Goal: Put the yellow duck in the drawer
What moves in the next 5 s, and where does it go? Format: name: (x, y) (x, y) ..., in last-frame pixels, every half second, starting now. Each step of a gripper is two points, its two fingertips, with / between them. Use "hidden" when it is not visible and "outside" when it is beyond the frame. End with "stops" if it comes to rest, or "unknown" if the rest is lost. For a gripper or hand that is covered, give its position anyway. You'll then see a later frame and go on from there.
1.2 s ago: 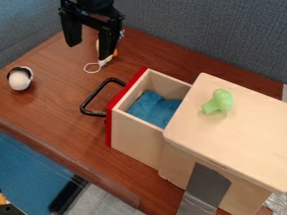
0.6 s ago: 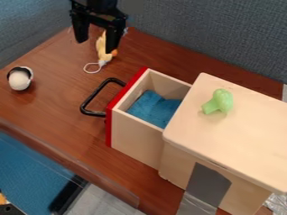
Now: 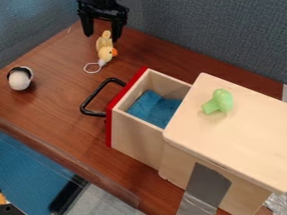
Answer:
yellow plush duck: (106, 47) (108, 46) (118, 37) (127, 29) (158, 55) (176, 79) (161, 92) (151, 101) (151, 105) stops
black robot gripper: (89, 35)/(115, 41) (95, 45)/(119, 50) (106, 39)/(129, 44) (118, 33)/(139, 38) (148, 60)/(170, 66) (167, 84)/(189, 90) (151, 96)/(173, 103) (140, 95)/(169, 106) (132, 79)/(169, 92) (126, 67)/(164, 80) (124, 66)/(162, 79)

